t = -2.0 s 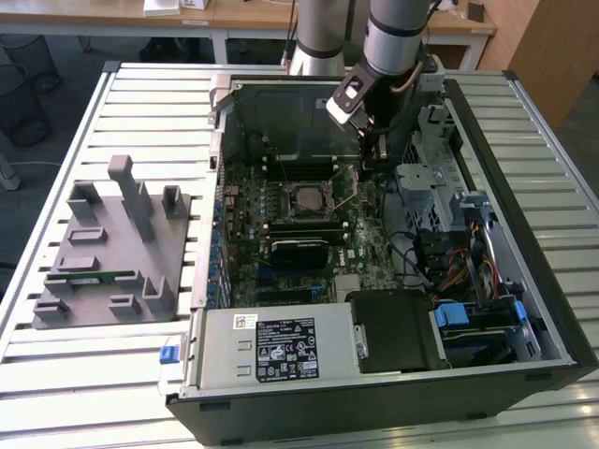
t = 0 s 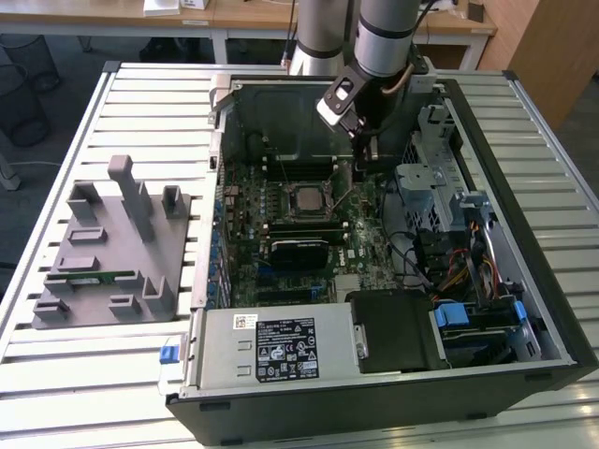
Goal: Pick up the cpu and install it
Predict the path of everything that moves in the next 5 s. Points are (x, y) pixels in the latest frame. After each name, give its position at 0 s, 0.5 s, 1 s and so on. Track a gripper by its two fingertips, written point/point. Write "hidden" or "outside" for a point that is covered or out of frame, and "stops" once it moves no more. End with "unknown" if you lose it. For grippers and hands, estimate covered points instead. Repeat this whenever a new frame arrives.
metal CPU socket load plate: (341, 185) (339, 184) (336, 183) (333, 183) (330, 182) (327, 182) (324, 183) (320, 184) (318, 185) stops
black robot gripper: (357, 179)/(357, 181) (353, 179)/(353, 182) (349, 180)/(349, 182) (344, 180)/(344, 183) (339, 181)/(339, 183) (336, 181)/(336, 184) (331, 182)/(331, 185) (326, 182)/(326, 185) (323, 183)/(323, 186) stops

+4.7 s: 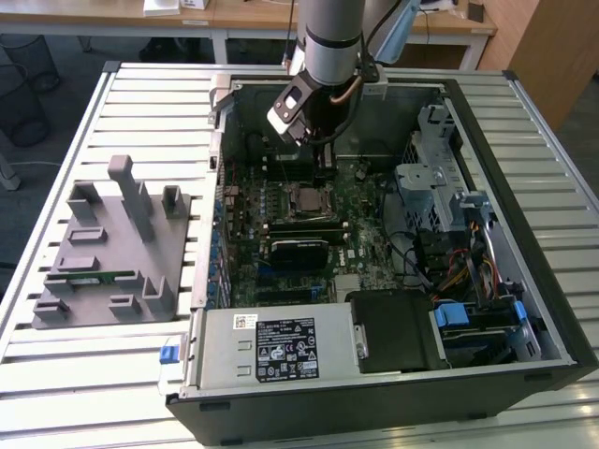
metal CPU socket load plate: (315, 186) (315, 186) (313, 188) (310, 191) (309, 194) (308, 196) stops
black robot gripper: (319, 185)/(319, 188) (318, 186)/(318, 189) (315, 187)/(315, 190) (311, 188)/(311, 191) (307, 189)/(307, 192) (303, 191)/(303, 194) (299, 194)/(299, 196) (302, 195)/(302, 198) (304, 196)/(304, 199) (306, 197)/(306, 200) (308, 198)/(308, 201)

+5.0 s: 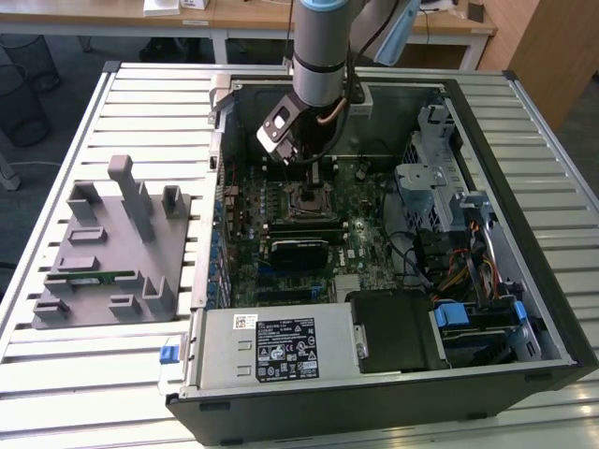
black robot gripper: (308, 198)/(308, 201) (306, 198)/(306, 200) (303, 197)/(303, 200) (303, 195)/(303, 198) (304, 193)/(304, 196) (305, 191)/(305, 194) (307, 190)/(307, 193) (310, 190)/(310, 193) (312, 188)/(312, 191) (313, 185)/(313, 188) (313, 181)/(313, 183)

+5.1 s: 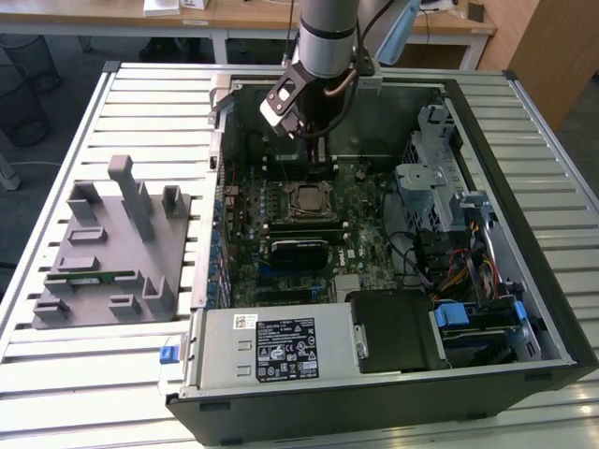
black robot gripper: (313, 180)/(313, 182) (313, 175)/(313, 178) (314, 170)/(314, 172) (314, 164)/(314, 166) (315, 157)/(315, 160) stops

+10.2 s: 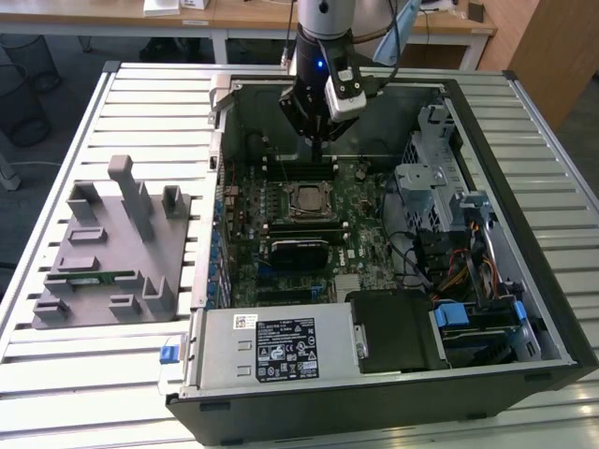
black robot gripper: (314, 161)/(318, 161) (315, 161)/(319, 161) (315, 162)/(319, 162) (314, 162)/(318, 162) (309, 162)/(313, 162) (300, 162)/(304, 162) (292, 162)/(295, 162) (286, 162)/(289, 162) (283, 163)/(286, 163) stops

